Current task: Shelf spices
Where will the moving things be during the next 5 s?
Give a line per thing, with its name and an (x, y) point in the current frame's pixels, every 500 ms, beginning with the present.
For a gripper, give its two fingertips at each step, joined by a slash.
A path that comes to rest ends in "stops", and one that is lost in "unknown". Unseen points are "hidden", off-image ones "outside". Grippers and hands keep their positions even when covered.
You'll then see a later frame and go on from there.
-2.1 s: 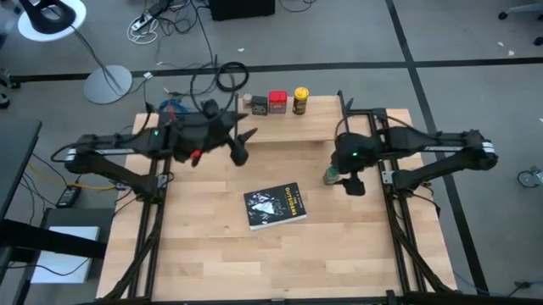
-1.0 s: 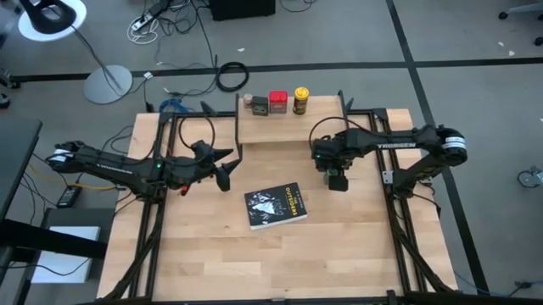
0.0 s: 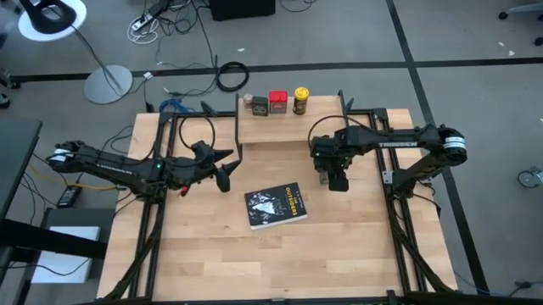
green-lidded spice jar: (327, 173) (325, 141) (324, 114) (325, 111) (320, 108) (316, 105) stops
robot's right gripper: (332, 178)/(331, 168) (330, 143)/(331, 131) (327, 117)/(328, 106) (330, 115)/(331, 105) (326, 114)/(328, 100) (325, 114)/(327, 99) (324, 112)/(327, 95) (321, 98)/(322, 98) (314, 95)/(314, 94) (311, 96)/(316, 85) (316, 102)/(324, 87)

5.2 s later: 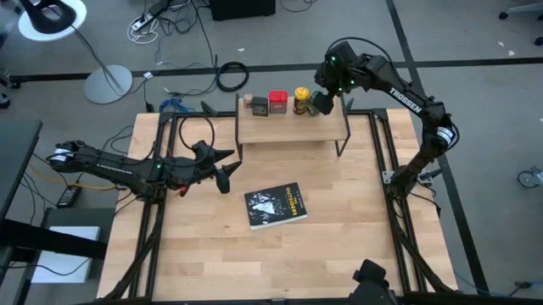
robot's right gripper: (314, 101)/(321, 87) (314, 99)/(322, 86) (312, 103)/(320, 91) (312, 102)/(317, 94) (314, 106)/(317, 97) (317, 108)/(319, 99) (316, 107)/(319, 94) (317, 101)/(321, 87) (328, 94)/(335, 81) (319, 114)/(319, 114) (315, 114)/(315, 114)

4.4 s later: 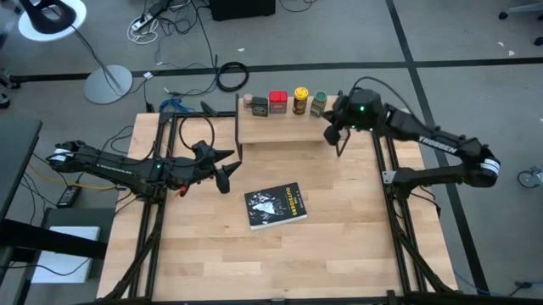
robot's left gripper: (235, 151)/(242, 162) (235, 152)/(242, 162) (235, 152)/(242, 162) (235, 152)/(242, 162) (235, 152)/(242, 162) (235, 152)/(242, 162) (235, 152)/(242, 162) (235, 152)/(242, 162) (235, 152)/(242, 162) (234, 153)/(241, 163) (232, 133)/(240, 141)
robot's right gripper: (322, 114)/(322, 114) (315, 115)/(315, 115) (318, 111)/(318, 111) (320, 112)/(320, 112) (322, 110)/(322, 110) (310, 116)/(310, 116) (305, 117)/(305, 117) (286, 120)/(286, 120) (265, 116)/(265, 116) (268, 125)/(268, 125) (314, 118)/(314, 118)

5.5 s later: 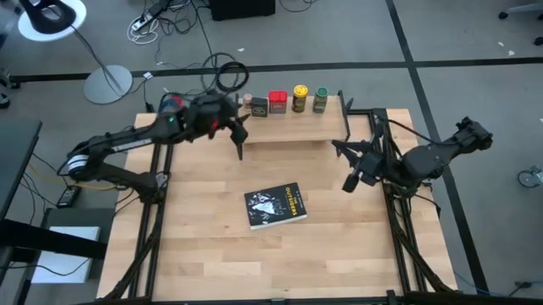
robot's left gripper: (241, 105)/(248, 114) (244, 100)/(251, 108) (241, 100)/(248, 108) (245, 105)/(252, 113) (248, 106)/(255, 113) (252, 103)/(260, 110) (254, 100)/(262, 107) (259, 102)/(266, 109) (263, 102)/(269, 110) (258, 101)/(264, 109) (257, 101)/(264, 109)

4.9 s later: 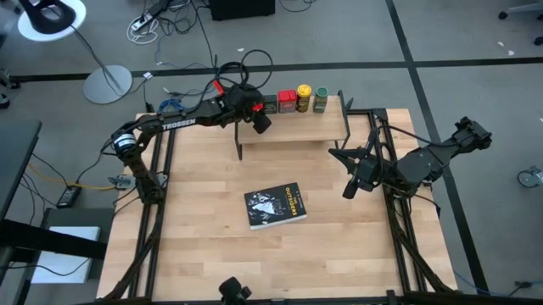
robot's left gripper: (257, 101)/(264, 109) (257, 100)/(264, 108) (227, 81)/(235, 91) (194, 122)/(199, 131) (226, 146)/(228, 155) (229, 147)/(232, 157) (215, 146)/(219, 156) (211, 152)/(214, 161) stops
robot's right gripper: (330, 150)/(330, 150) (330, 151)/(330, 151) (347, 143)/(347, 143) (354, 149)/(354, 149) (334, 173)/(334, 173) (330, 168)/(330, 168) (331, 162)/(331, 162) (334, 163)/(334, 162) (338, 159)/(338, 158) stops

